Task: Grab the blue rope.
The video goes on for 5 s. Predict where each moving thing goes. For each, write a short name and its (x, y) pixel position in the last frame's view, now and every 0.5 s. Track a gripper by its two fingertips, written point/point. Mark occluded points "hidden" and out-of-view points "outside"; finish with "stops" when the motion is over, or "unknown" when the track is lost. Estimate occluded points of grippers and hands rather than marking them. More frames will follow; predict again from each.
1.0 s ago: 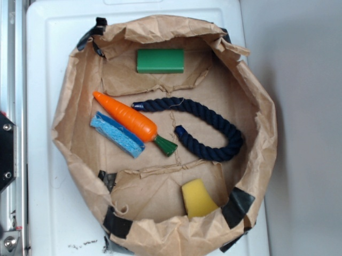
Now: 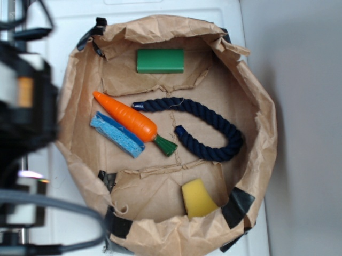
black robot gripper: outside (163, 109)/(152, 144) (200, 105)/(188, 143) (202, 102)/(189, 139) (202, 100)/(189, 136) (202, 97)/(188, 133) (203, 96)/(190, 131) (202, 95)/(189, 130) (200, 67)/(186, 103) (198, 73)/(182, 108) (197, 89)/(182, 121)

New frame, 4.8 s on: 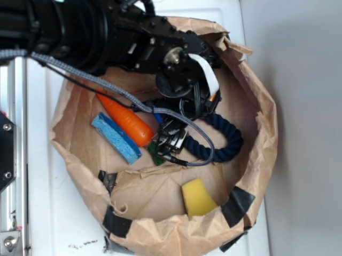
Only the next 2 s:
dark blue rope: (203, 129) (206, 130) (207, 131) (205, 131) (196, 123)
black robot gripper: (199, 87)/(181, 121) (195, 92)/(185, 121) (195, 99)/(186, 120) (194, 103)/(187, 116) (193, 93)/(186, 106)

